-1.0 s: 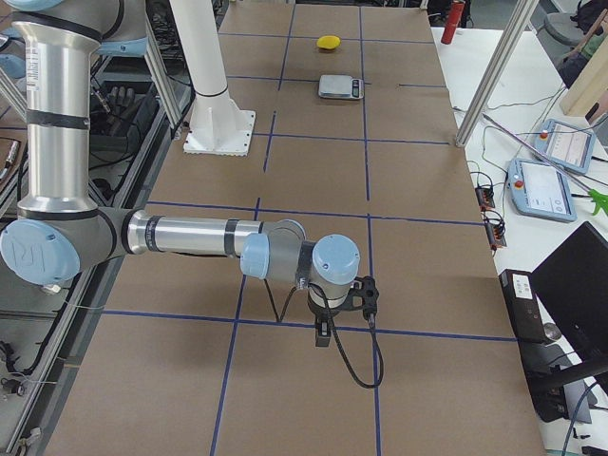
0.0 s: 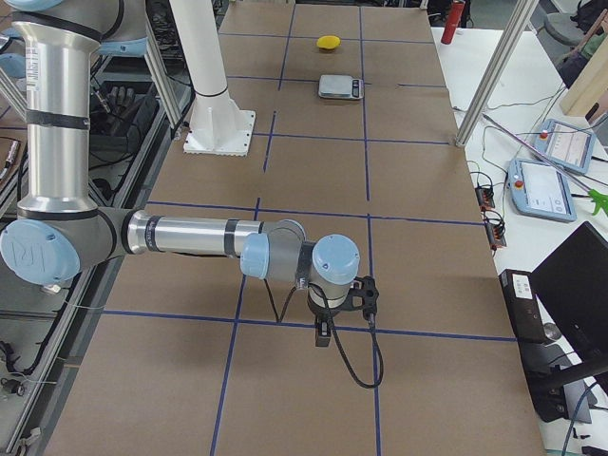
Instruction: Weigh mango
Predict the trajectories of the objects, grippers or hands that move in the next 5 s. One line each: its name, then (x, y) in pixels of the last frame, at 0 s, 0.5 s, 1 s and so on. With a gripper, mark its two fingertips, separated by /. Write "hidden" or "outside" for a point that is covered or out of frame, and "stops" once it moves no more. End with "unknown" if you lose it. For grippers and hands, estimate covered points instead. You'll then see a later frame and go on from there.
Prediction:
right gripper: outside outside outside outside outside (343, 30)/(343, 25) (339, 36)/(339, 31) (336, 41)/(336, 35) (333, 42)/(334, 36) stops

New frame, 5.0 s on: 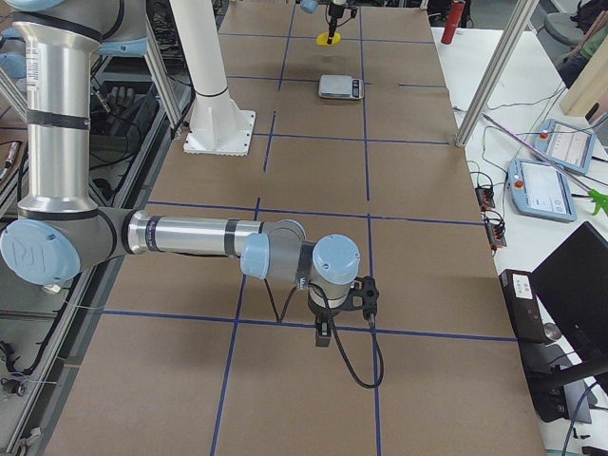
yellow mango: (329, 39) (335, 53) (340, 66) (341, 70) (342, 74) stops
right gripper: (329, 44)/(330, 38) (336, 58)/(336, 52) (342, 71)/(342, 65) (343, 75)/(343, 69) (343, 80)/(344, 73) (344, 83)/(345, 76) outside outside outside outside outside

